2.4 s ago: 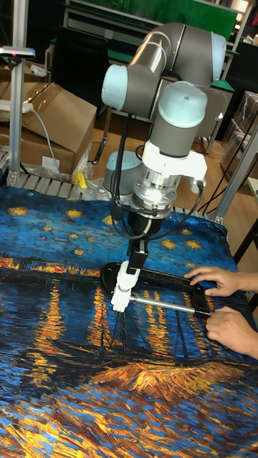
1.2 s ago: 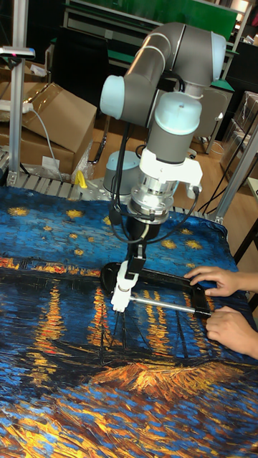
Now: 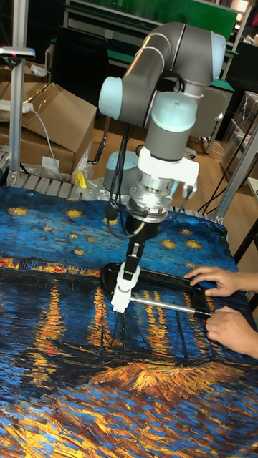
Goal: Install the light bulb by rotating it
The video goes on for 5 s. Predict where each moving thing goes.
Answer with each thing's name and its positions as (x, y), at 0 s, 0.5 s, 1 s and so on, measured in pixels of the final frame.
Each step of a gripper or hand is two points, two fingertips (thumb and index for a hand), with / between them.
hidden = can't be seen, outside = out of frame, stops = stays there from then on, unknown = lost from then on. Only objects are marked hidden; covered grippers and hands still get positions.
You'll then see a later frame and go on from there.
white light bulb: (128, 277) (128, 277) (128, 277) (128, 276) (127, 270) (128, 269) (129, 269) (128, 269) stops
white bulb socket: (121, 299) (121, 299) (121, 299) (121, 298) (121, 292) (122, 291) (122, 291) (121, 292) stops
black two-finger gripper: (127, 280)/(132, 268) (124, 278)/(134, 270) (120, 277)/(137, 271) (118, 275)/(139, 271) (117, 269)/(138, 266) (115, 265)/(138, 261) (115, 263)/(138, 256) (121, 266)/(136, 258) (127, 269)/(134, 260) (131, 272)/(132, 261) (131, 273)/(132, 262)

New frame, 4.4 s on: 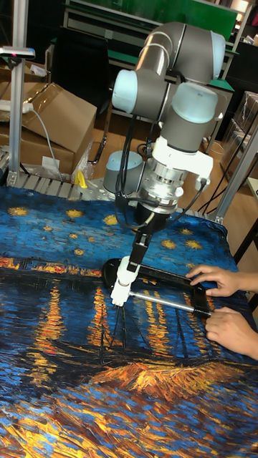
black two-finger gripper: (131, 271)/(132, 261) (131, 273)/(132, 262) (131, 274)/(132, 263) (131, 275)/(132, 264) (131, 275)/(132, 264) (130, 275)/(132, 264) (127, 274)/(133, 264) (125, 274)/(134, 264) (123, 273)/(136, 265) (121, 273)/(137, 266) (119, 273)/(138, 268)

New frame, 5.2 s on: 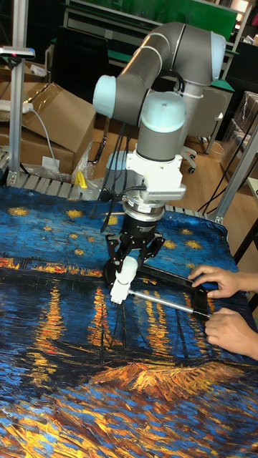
black two-finger gripper: (119, 272)/(138, 269) (120, 267)/(140, 263) (122, 262)/(141, 257) (129, 267)/(139, 259) (133, 271)/(136, 260) (133, 273)/(134, 262) (132, 273)/(133, 262) (131, 273)/(131, 262) (129, 273)/(130, 262) (127, 272)/(129, 262) (125, 271)/(130, 261)

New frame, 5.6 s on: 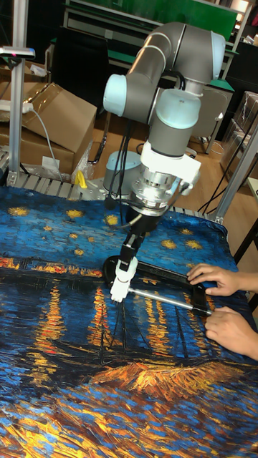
black two-finger gripper: (123, 270)/(131, 261) (121, 268)/(133, 260) (118, 267)/(135, 260) (116, 268)/(136, 263) (114, 265)/(137, 261) (112, 261)/(137, 257) (119, 264)/(137, 253) (119, 261)/(134, 250) (114, 254)/(129, 245) (112, 250)/(125, 245) (110, 246)/(122, 245)
hand on the left: (206, 291)/(191, 283) (206, 291)/(191, 283) (206, 292)/(191, 284) (206, 292)/(191, 284) (206, 292)/(191, 283) (205, 290)/(189, 282) (196, 286)/(187, 280) (170, 282)/(164, 271) (133, 279)/(128, 256) (144, 280)/(136, 261) (155, 282)/(143, 266)

